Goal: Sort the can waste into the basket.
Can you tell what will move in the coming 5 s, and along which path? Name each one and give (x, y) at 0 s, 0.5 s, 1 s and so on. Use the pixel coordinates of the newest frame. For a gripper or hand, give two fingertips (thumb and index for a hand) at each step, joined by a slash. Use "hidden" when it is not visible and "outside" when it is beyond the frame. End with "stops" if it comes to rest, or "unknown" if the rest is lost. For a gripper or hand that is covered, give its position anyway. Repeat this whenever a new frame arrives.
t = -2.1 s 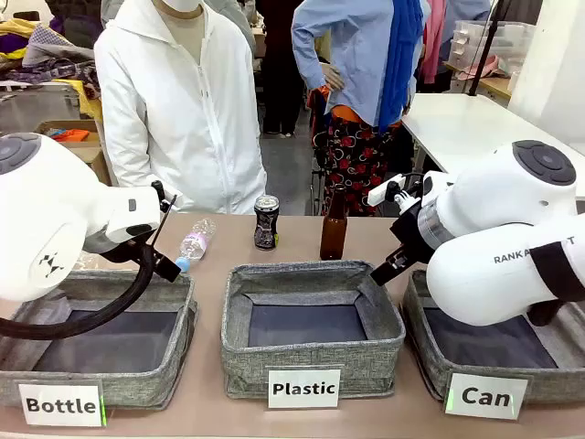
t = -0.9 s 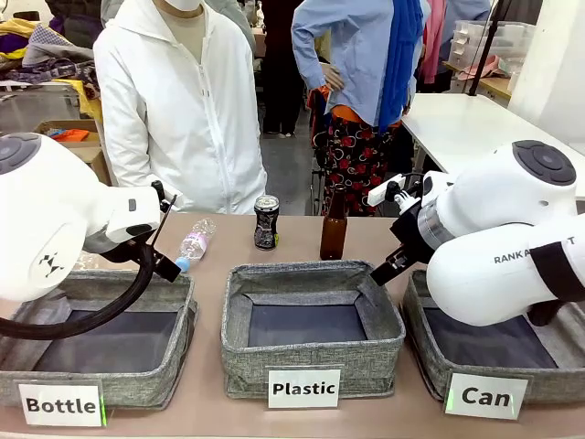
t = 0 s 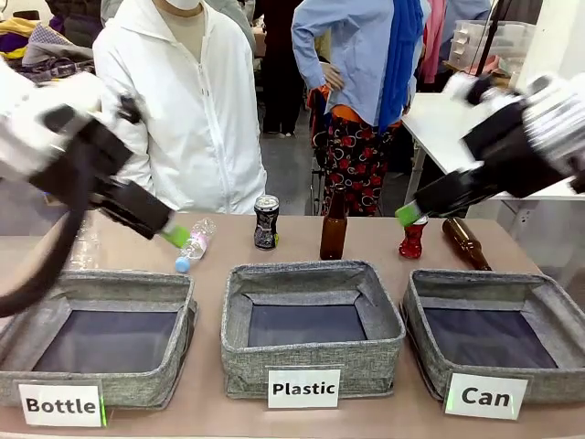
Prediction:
large clear plastic bottle: (78, 247) (78, 247) (78, 247) (78, 247) (78, 247) (78, 247) (80, 248) (106, 216) (165, 194) (261, 240) (310, 300)
hand on the left: outside outside outside outside outside (165, 192)/(156, 202) (100, 231)/(63, 244) (125, 203)/(91, 211) (169, 178)/(140, 193) (260, 221)/(237, 248) (315, 273)/(297, 297)
robot's left gripper: (188, 244)/(159, 234) (18, 212)/(30, 230) outside stops
robot's right gripper: (432, 214)/(397, 220) (571, 177)/(576, 151) outside outside outside (526, 226)/(513, 237) (489, 234)/(482, 258) (482, 233)/(481, 262) (466, 232)/(467, 260) (435, 232)/(437, 257) (418, 223)/(416, 244)

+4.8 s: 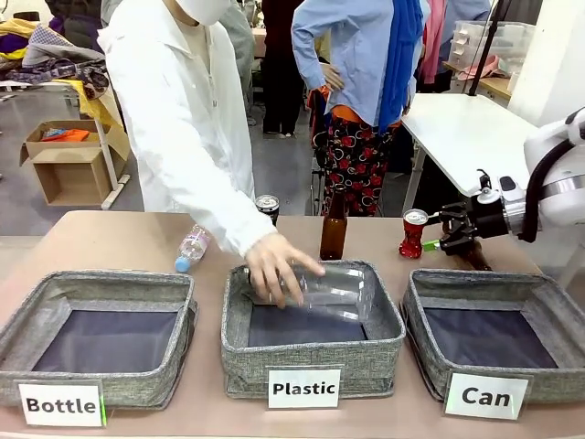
large clear plastic bottle: (315, 289) (301, 316) stops
dented red can: (413, 234) (413, 234) (412, 235) (429, 219) (462, 218) (519, 239) (504, 275) (489, 312) (474, 348) stops
brown glass bottle: (466, 244) (466, 244) (466, 244) (466, 244) (466, 244) (466, 244) (466, 244) (466, 244) (466, 244) (386, 217) (305, 189)
hand on the left: (323, 273)/(301, 303) (303, 274)/(292, 289) (204, 167)/(199, 178) outside outside outside outside outside (216, 219)/(209, 229) (217, 196)/(215, 209) (218, 172)/(221, 188)
hand on the right: outside outside outside outside outside outside outside outside (452, 224)/(476, 224) (378, 200)/(395, 207) (303, 176)/(314, 189)
robot's right gripper: (423, 225)/(423, 247) (412, 222)/(410, 241) (403, 228)/(403, 241) (401, 226)/(401, 230) (425, 198)/(425, 198) (477, 247)/(477, 247) (508, 316)/(508, 316) (504, 291)/(521, 320) (496, 289)/(507, 313) (491, 268)/(502, 296) (483, 226)/(501, 222)

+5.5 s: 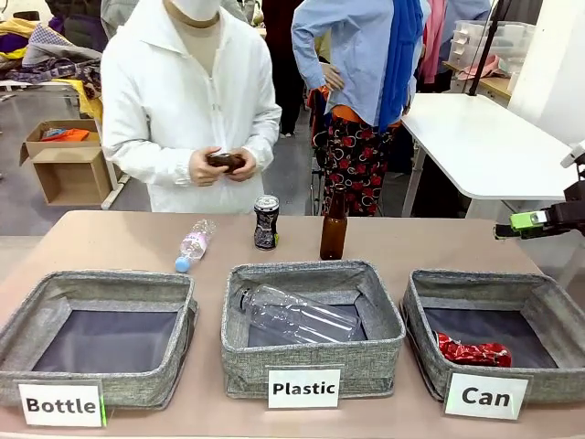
small plastic bottle with blue cap: (196, 244) (196, 244) (196, 244) (196, 244) (196, 244) (196, 244) (196, 244) (196, 244) (196, 244) (203, 234) (234, 234)
brown glass bottle: (225, 162) (173, 185) (102, 281) (96, 344) (93, 358) stops
hand on the left: (219, 148)/(227, 168) (150, 175)/(162, 190) (44, 269)/(69, 287) (56, 309)/(73, 332) (155, 221)/(161, 236) (209, 181)/(209, 190) (209, 182)/(211, 191) (209, 183)/(212, 193) (207, 217)/(204, 226) (205, 243)/(197, 257) (227, 245)/(219, 264)
hand on the right: (229, 152)/(233, 172) (210, 155)/(212, 173) (214, 158)/(214, 177) (217, 159)/(218, 178) (239, 194)/(243, 206) (250, 211)/(254, 219) outside outside outside outside outside
robot's left gripper: outside outside outside outside outside outside/(13, 189) (53, 184)/(66, 203) (59, 187)/(72, 206) (145, 243)/(148, 235) (39, 181)/(48, 177) outside

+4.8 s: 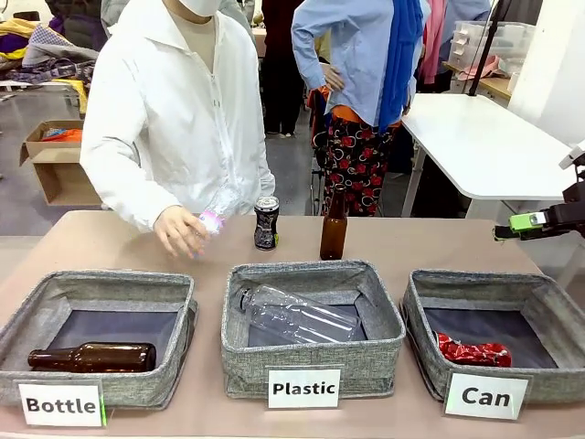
small plastic bottle with blue cap: (213, 219) (263, 291) (270, 328) stops
brown glass bottle: (335, 226) (335, 226) (335, 226) (335, 226) (335, 226) (335, 226) (335, 226) (335, 226) (335, 226) (333, 210) (294, 177)
hand on the left: (207, 233)/(201, 253) (254, 273)/(238, 301) (251, 253)/(233, 278) outside outside outside outside outside outside outside outside
hand on the right: outside outside outside outside outside outside outside outside (322, 213)/(340, 216) (317, 215)/(342, 229) (283, 174)/(293, 194)
robot's left gripper: outside outside outside outside (91, 217)/(91, 202) (184, 261)/(191, 241) (189, 263)/(196, 243) (211, 226)/(206, 205) (239, 224)/(232, 201) (237, 217)/(230, 199) (242, 229)/(241, 208)

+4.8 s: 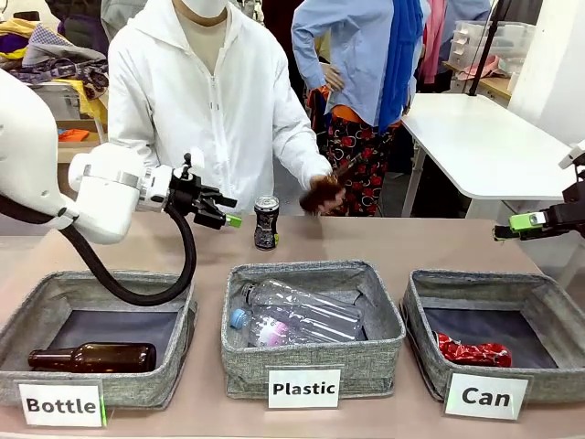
brown glass bottle: (330, 186) (239, 163) (207, 181) (140, 276) (109, 319) (105, 324) stops
hand on the left: outside (219, 158)/(229, 180) (207, 172)/(204, 197) (152, 262)/(134, 292) (129, 295)/(110, 324) (163, 254)/(152, 275) (209, 199)/(207, 211) outside outside outside outside
hand on the right: (315, 186)/(335, 205) (234, 157)/(229, 177) (205, 164)/(212, 185) (202, 164)/(204, 184) (201, 164)/(202, 185) (204, 170)/(205, 194) (208, 178)/(209, 204) (219, 191)/(222, 210) (230, 207)/(238, 215) outside outside
robot's left gripper: (241, 223)/(238, 204) (196, 200)/(194, 181) (60, 205)/(78, 185) outside outside outside (83, 194)/(79, 171) (227, 239)/(220, 215) (246, 244)/(240, 222) (256, 235)/(252, 215) (263, 236)/(260, 218)

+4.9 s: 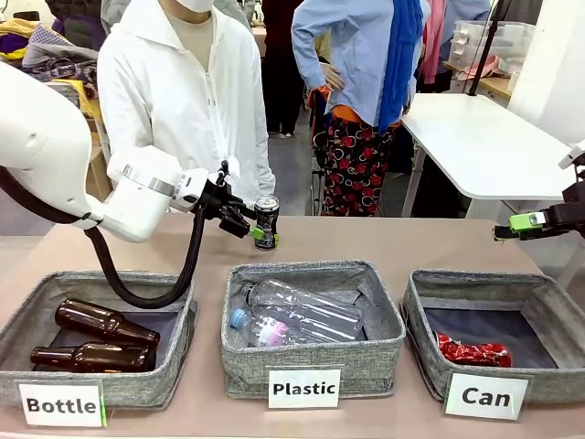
dented black can: (266, 223) (266, 223) (268, 224) (266, 222) (261, 209) (199, 201) (154, 262) (159, 256) (377, 241) (457, 254) (521, 264)
robot's left gripper: (262, 236)/(259, 217) (270, 237)/(266, 220) (281, 229)/(280, 223) (281, 222)/(280, 220) (275, 208)/(275, 202) (213, 207)/(218, 199) (169, 275)/(181, 263) (174, 268)/(185, 257) (397, 255)/(397, 238) (495, 258)/(492, 243) (532, 285)/(528, 270)
robot's right gripper: (493, 235)/(509, 222) (493, 235)/(509, 222) (493, 235)/(509, 222) (493, 235)/(509, 222) (493, 235)/(509, 222) (494, 235)/(509, 222) (494, 235)/(509, 222) (494, 235)/(509, 222) outside outside outside

